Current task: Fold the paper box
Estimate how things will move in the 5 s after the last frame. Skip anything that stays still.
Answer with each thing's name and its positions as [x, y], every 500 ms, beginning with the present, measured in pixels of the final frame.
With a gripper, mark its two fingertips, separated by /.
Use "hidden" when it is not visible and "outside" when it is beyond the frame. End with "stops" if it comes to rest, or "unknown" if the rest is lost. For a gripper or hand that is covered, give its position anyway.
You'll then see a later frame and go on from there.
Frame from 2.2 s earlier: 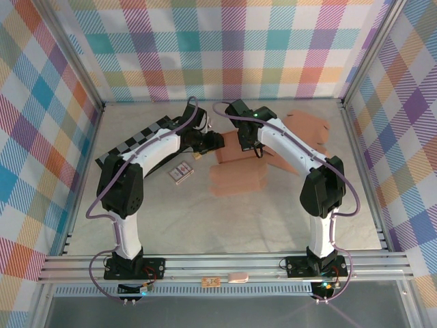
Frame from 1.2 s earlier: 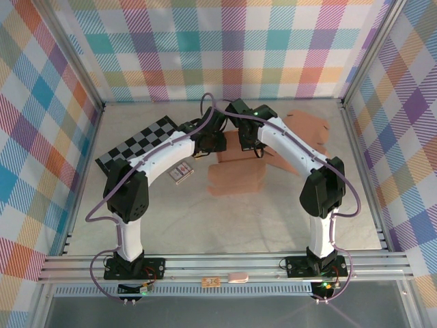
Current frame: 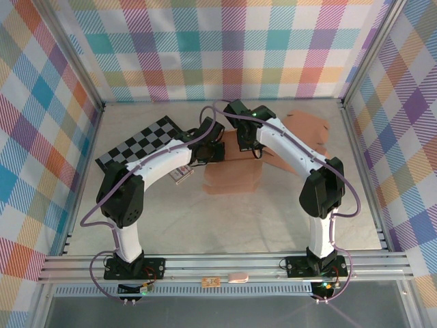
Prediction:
robot's left gripper: [218, 156]/[219, 156] [211, 154]/[220, 153] [203, 145]/[218, 141] [186, 137]/[199, 131] [184, 148]/[197, 143] [187, 160]/[201, 156] [187, 165]/[201, 161] [181, 172]/[195, 166] [188, 187]/[200, 179] [202, 178]/[213, 170] [208, 166]/[213, 164]
robot's right gripper: [256, 144]/[257, 143] [256, 144]/[257, 144] [256, 146]/[257, 146] [261, 183]/[262, 183] [244, 185]/[245, 186] [243, 188]/[243, 191] [245, 180]/[246, 191] [256, 121]/[263, 133] [255, 159]/[264, 158] [252, 149]/[261, 147] [252, 147]/[261, 146]

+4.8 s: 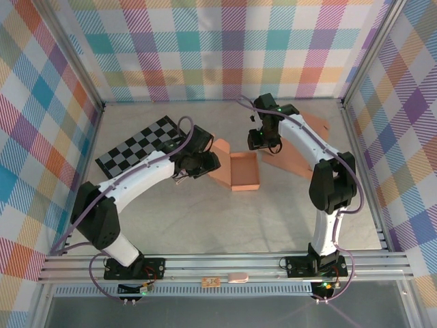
salmon-pink paper box: [232, 167] [229, 167] [229, 171] [228, 174] [227, 178] [228, 177] [224, 174] [224, 173] [226, 174] [227, 174] [226, 168]
robot's left gripper: [204, 170]/[215, 165] [209, 161]/[209, 161] [211, 166]/[211, 166] [210, 160]/[210, 160] [212, 161]/[212, 161] [213, 160]/[213, 160] [209, 146]/[216, 154] [187, 147]/[196, 151] [197, 162]/[204, 166] [204, 168]/[205, 168] [204, 157]/[204, 157]
robot's right gripper: [253, 147]/[262, 146] [251, 146]/[258, 145] [244, 157]/[252, 154] [242, 163]/[250, 155] [240, 155]/[246, 148] [240, 156]/[243, 152] [241, 155]/[241, 155] [244, 155]/[244, 155] [244, 155]/[244, 155] [244, 155]/[244, 154] [244, 151]/[244, 150]

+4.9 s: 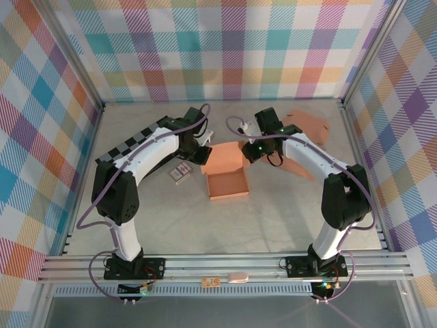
salmon-pink paper box: [226, 171] [227, 155] [228, 146] [228, 143] [229, 140] [228, 141] [228, 145] [231, 148] [235, 151] [236, 156] [238, 161]
robot's left gripper: [204, 162]/[204, 162] [208, 144]/[208, 144] [210, 134]/[210, 134] [210, 136]/[210, 136] [210, 131]/[210, 131] [210, 138]/[210, 138] [211, 141]/[211, 141] [215, 145]/[215, 145] [219, 147]/[219, 147] [218, 155]/[219, 156] [209, 172]/[217, 173]
robot's right gripper: [244, 153]/[245, 153] [245, 138]/[245, 138] [243, 136]/[243, 136] [242, 136]/[242, 136] [242, 126]/[242, 126] [241, 134]/[242, 134] [242, 137]/[243, 137] [237, 147]/[250, 149] [237, 144]/[249, 154] [245, 149]/[257, 162] [258, 154]/[270, 166]

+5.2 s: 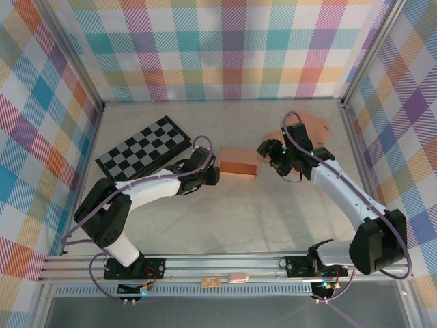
robot's left gripper: [208, 173]/[216, 174] [201, 142]/[214, 137] [211, 156]/[219, 152] [217, 157]/[222, 154] [217, 162]/[221, 160] [213, 166]/[220, 162] [214, 166]/[219, 164] [213, 166]/[220, 163] [209, 156]/[216, 153] [214, 157]/[221, 154] [216, 160]/[220, 158]
robot's right gripper: [260, 152]/[271, 164] [266, 140]/[277, 152] [257, 153]/[264, 162] [256, 157]/[260, 162] [256, 161]/[260, 165] [255, 162]/[261, 168] [255, 165]/[261, 170] [251, 161]/[258, 167] [250, 165]/[257, 170] [248, 160]/[257, 168] [247, 162]/[257, 171]

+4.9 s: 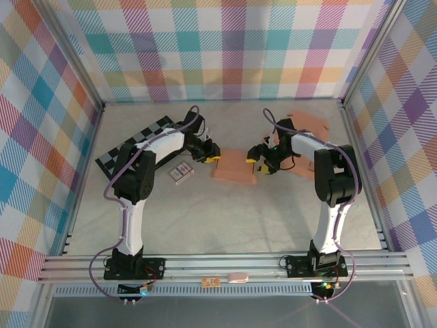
salmon-pink paper box: [235, 166] [235, 165] [235, 164] [234, 163] [231, 163] [237, 183] [242, 188] [243, 190] stops
robot's left gripper: [216, 160]/[220, 158] [217, 160]/[219, 159] [215, 159]/[217, 158] [210, 161]/[216, 158] [206, 146]/[214, 142] [232, 169]/[240, 183] [231, 178]/[232, 204] [236, 182]/[237, 207] [236, 184]/[237, 205] [239, 182]/[241, 203] [243, 179]/[246, 198]
robot's right gripper: [247, 161]/[258, 170] [245, 163]/[254, 172] [242, 160]/[250, 169] [237, 159]/[242, 168] [237, 160]/[241, 168] [243, 182]/[247, 192] [244, 186]/[248, 195] [246, 186]/[250, 196] [255, 181]/[261, 197] [278, 163]/[284, 174] [277, 174]/[287, 176]

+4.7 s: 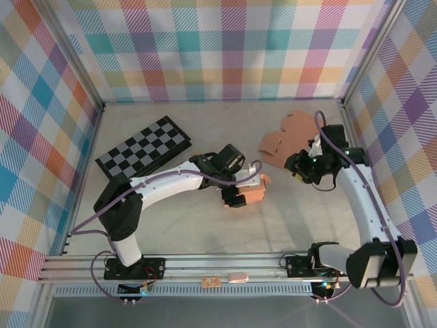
robot's left gripper: [241, 180]/[244, 200] [244, 181]/[247, 198] [243, 183]/[246, 200] [242, 183]/[246, 199] [242, 183]/[246, 199] [241, 183]/[246, 199] [241, 182]/[245, 198] [240, 182]/[245, 197] [240, 182]/[245, 196] [234, 171]/[243, 187] [211, 174]/[217, 178]
robot's right gripper: [285, 168]/[292, 174] [274, 177]/[284, 177] [266, 181]/[275, 179] [266, 179]/[271, 177] [265, 179]/[269, 178] [266, 181]/[267, 180] stops

